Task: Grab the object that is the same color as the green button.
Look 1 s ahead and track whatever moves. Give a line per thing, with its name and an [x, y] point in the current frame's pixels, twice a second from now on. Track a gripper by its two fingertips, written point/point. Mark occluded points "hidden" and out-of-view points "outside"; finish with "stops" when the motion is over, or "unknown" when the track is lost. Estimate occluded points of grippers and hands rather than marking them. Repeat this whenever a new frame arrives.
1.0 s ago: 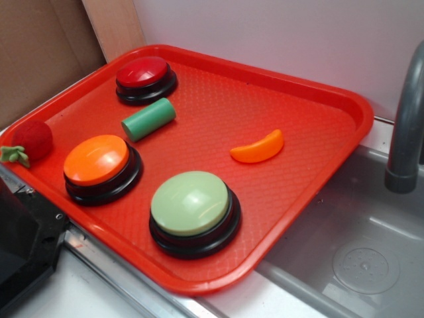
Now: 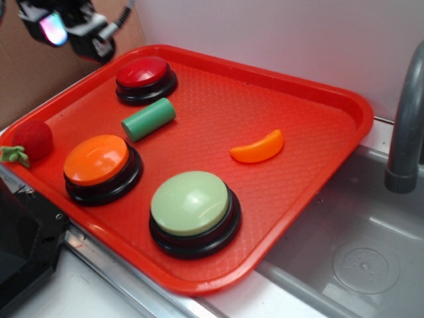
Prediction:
robot's right gripper: [61, 45]/[100, 55] [119, 98]/[154, 114] [140, 123]/[169, 142]

